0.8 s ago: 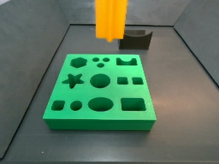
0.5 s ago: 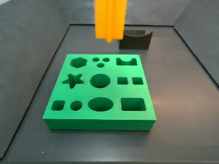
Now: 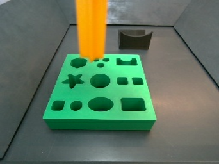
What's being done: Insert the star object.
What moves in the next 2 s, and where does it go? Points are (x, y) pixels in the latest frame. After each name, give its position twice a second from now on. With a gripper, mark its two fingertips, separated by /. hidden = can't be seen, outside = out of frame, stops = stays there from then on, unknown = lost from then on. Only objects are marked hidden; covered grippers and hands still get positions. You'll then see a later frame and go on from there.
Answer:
orange star peg: (91, 29) (71, 37) (71, 45) (70, 53) (71, 57)
robot gripper: outside (60, 3)/(82, 6) (60, 15)/(82, 18) (60, 27)/(82, 31) (61, 35)/(82, 38)

